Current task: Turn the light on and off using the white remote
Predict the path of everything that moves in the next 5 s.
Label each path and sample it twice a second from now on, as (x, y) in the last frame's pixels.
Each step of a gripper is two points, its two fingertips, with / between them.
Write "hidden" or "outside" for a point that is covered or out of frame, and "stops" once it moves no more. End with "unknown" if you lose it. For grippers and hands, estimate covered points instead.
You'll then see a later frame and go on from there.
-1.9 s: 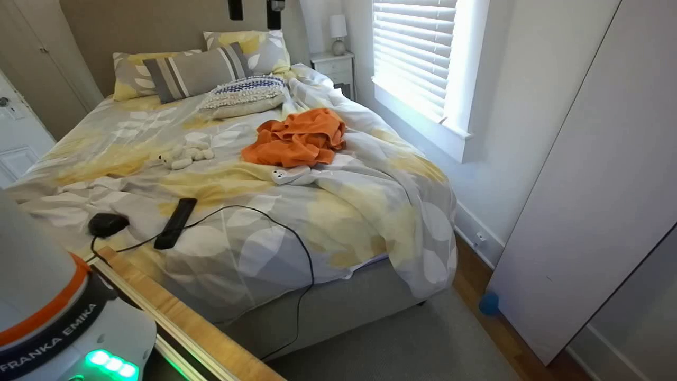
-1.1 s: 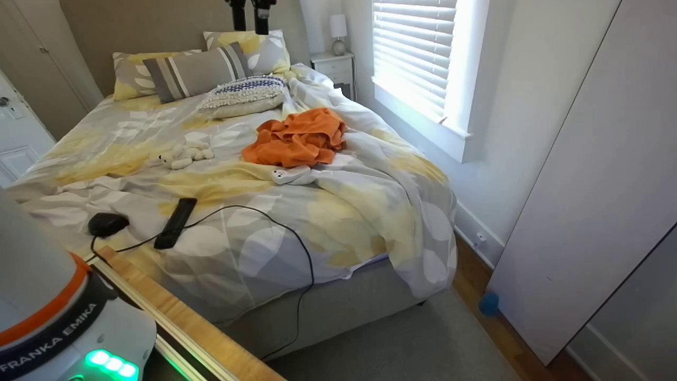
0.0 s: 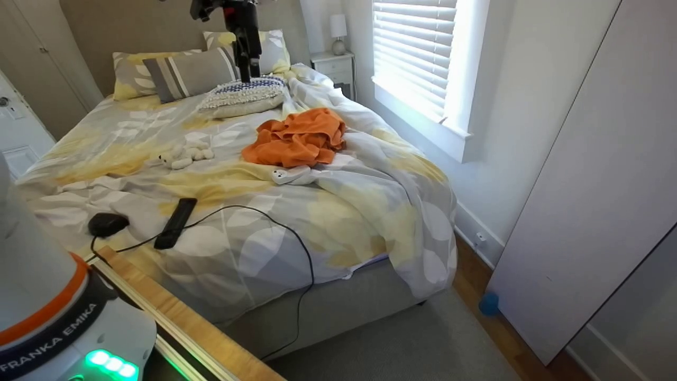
gripper: (257, 77)/(248, 83) (256, 93)/(247, 99) (251, 126)/(247, 132) (265, 145)/(261, 150) (267, 147)/(263, 150) (279, 162)/(273, 163) (284, 170)/(278, 171) (285, 176)/(280, 176) (285, 179)/(281, 179) (292, 184)/(288, 183) (295, 184)/(292, 181)

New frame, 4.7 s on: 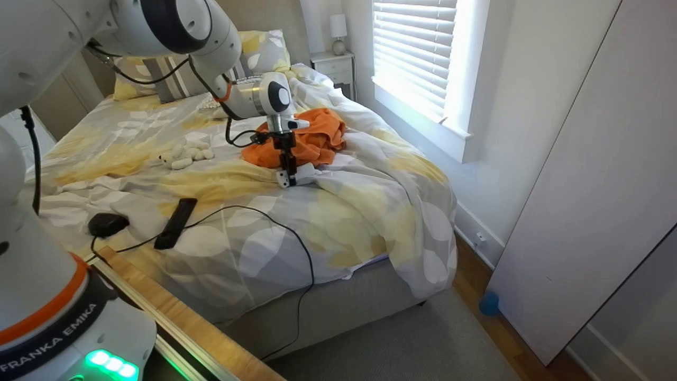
gripper: (294, 185)/(291, 183) (297, 181)/(294, 177) (297, 175)/(293, 168) (289, 179)/(285, 170) (286, 183)/(280, 170) (277, 167)/(272, 160) (287, 160)/(286, 159) (296, 166)/(296, 166) stops

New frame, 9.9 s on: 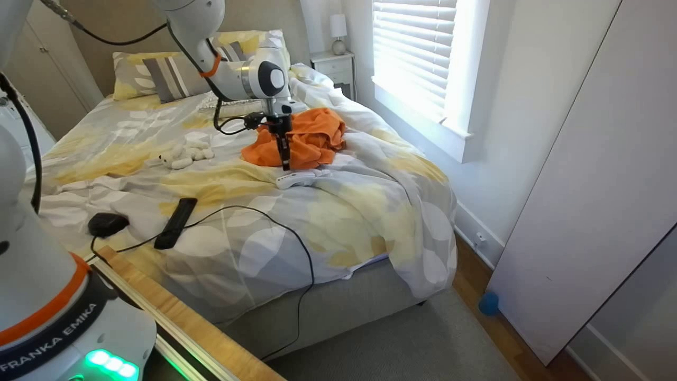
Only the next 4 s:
gripper: (288, 170)/(288, 170) (294, 172)/(294, 172) (296, 173)/(296, 173) (295, 175)/(295, 175) (296, 177)/(296, 177) (297, 176)/(297, 176) (296, 161)/(296, 161) (288, 149)/(288, 149) (277, 129)/(270, 127)

